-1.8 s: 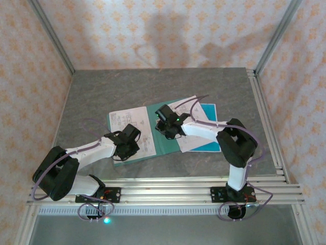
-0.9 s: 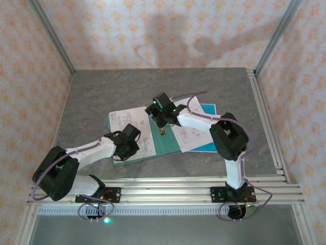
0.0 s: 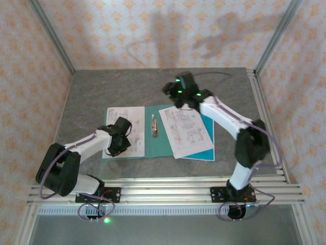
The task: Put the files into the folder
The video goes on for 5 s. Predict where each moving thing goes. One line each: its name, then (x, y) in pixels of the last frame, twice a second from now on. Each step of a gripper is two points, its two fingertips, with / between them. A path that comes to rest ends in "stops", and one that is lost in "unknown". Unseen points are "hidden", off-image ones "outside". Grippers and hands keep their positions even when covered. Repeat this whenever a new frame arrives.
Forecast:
white drawing sheet with red stamp: (185, 130) (185, 130) (181, 128) (178, 127) (177, 128) (176, 128) (176, 129) (176, 129) (177, 129) (178, 130) (182, 131)
blue sheet with white border: (194, 134) (194, 135) (189, 133) (185, 132) (184, 132) stops
robot's left gripper: (122, 149)/(122, 149) (140, 138)/(140, 138) (146, 139)/(146, 139) (155, 136)/(156, 136) (166, 139)/(166, 139) (166, 142)/(166, 142) (165, 144)/(165, 144) (165, 144)/(165, 144) (165, 144)/(165, 144) (162, 142)/(163, 142) (157, 142)/(158, 142)
robot's right gripper: (164, 91)/(171, 98) (206, 116)/(214, 125) (200, 119)/(208, 128) (194, 117)/(203, 126) (189, 103)/(198, 108) (185, 97)/(189, 99) (185, 101)/(190, 100) (184, 103)/(188, 103) (187, 104)/(187, 104) (192, 102)/(192, 102) (201, 104)/(201, 104)

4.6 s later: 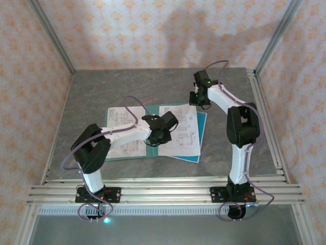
white drawing sheet with red stamp: (179, 130) (183, 131) stops
robot's left gripper: (162, 140)/(163, 140) (157, 143)/(158, 142) (155, 145)/(156, 145) (152, 147)/(157, 146) (156, 146)/(159, 145) (155, 146)/(158, 145) (153, 147)/(156, 146) (156, 146)/(156, 146) (157, 147)/(157, 147) stops
robot's right gripper: (195, 103)/(195, 103) (202, 104)/(202, 104) (207, 110)/(207, 110) (208, 110)/(208, 110) (208, 112)/(208, 112) (208, 112)/(208, 112) (209, 112)/(209, 112) (209, 114)/(209, 114) (205, 112)/(217, 116) (208, 118)/(218, 125) (204, 117)/(214, 124)

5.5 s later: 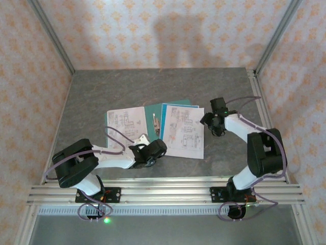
robot's left gripper: (159, 148)/(159, 148) (159, 149)/(159, 149) (156, 151)/(163, 144) (142, 142)/(144, 140) (144, 142)/(146, 141) (148, 131)/(148, 131) (147, 123)/(147, 123) (148, 122)/(148, 122) (147, 123)/(147, 123) (151, 120)/(151, 120) (151, 121)/(151, 121)
robot's right gripper: (205, 122)/(215, 130) (203, 121)/(213, 129) (196, 116)/(205, 122) (192, 114)/(200, 119) (189, 111)/(196, 116) (192, 105)/(201, 111) (185, 98)/(195, 104) (185, 100)/(195, 105) (184, 100)/(194, 106) (183, 98)/(192, 105) (182, 97)/(190, 104)

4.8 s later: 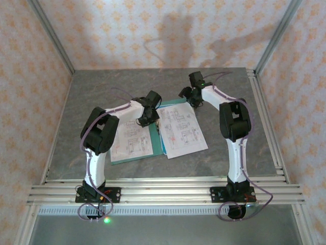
open teal folder: (152, 130) (155, 129) (164, 132) (166, 134) stops
white drawing sheet with red stamp: (180, 130) (182, 131) (191, 138) (193, 141) (193, 141) (193, 141) (192, 140) (192, 137) (192, 136) stops
blue sheet with white border: (179, 128) (181, 129) (189, 135) (191, 138) (191, 138) (191, 138) (191, 137) (191, 136) stops
robot's left gripper: (151, 121)/(151, 121) (154, 120)/(154, 120) (165, 125)/(165, 125) stops
robot's right gripper: (182, 97)/(191, 104) (185, 99)/(194, 106) (203, 103)/(213, 114) (195, 141)/(200, 158) (189, 149)/(195, 167) (190, 152)/(195, 170) (190, 152)/(196, 169) (192, 147)/(196, 164) (191, 146)/(196, 163) (189, 142)/(195, 159) (198, 131)/(200, 137)

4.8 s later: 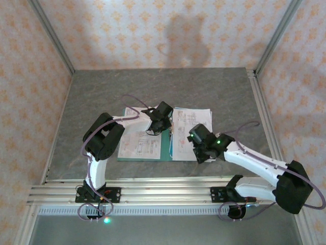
robot's right gripper: (191, 141)/(197, 155) (195, 125)/(197, 128) (189, 124)/(190, 127) (196, 116)/(199, 121) (194, 116)/(197, 119) (178, 111)/(179, 112) (176, 112)/(176, 113) (173, 114)/(174, 114) (172, 114)/(172, 114) (170, 101)/(175, 108) (204, 116)/(208, 123)

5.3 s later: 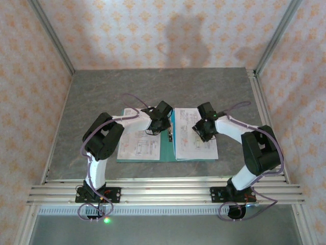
robot's right gripper: (196, 131)/(201, 137) (193, 132)/(198, 138) (192, 129)/(197, 134) (190, 130)/(196, 135) (192, 132)/(198, 137) (190, 133)/(196, 137) (189, 131)/(196, 136) (188, 126)/(196, 132) (180, 116)/(184, 119) (170, 113)/(171, 114) (170, 115)/(171, 116)

